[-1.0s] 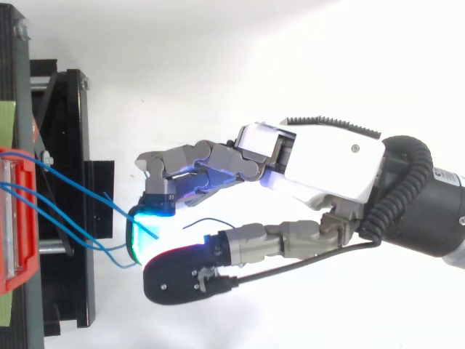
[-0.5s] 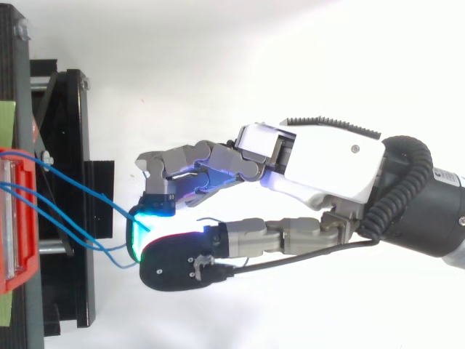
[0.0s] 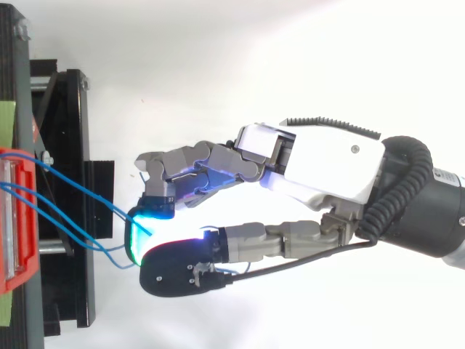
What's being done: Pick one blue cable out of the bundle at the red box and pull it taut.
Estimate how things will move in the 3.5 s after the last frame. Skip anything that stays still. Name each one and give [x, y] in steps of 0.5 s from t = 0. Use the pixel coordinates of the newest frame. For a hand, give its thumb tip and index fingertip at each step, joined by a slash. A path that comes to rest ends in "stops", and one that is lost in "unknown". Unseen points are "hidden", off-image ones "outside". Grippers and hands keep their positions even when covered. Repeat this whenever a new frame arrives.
robot hand: [143, 272]/[148, 264] [145, 282]/[146, 267] [146, 280]/[149, 265] [149, 278]/[151, 263] [152, 276]/[154, 262] [154, 276]/[156, 262] stops

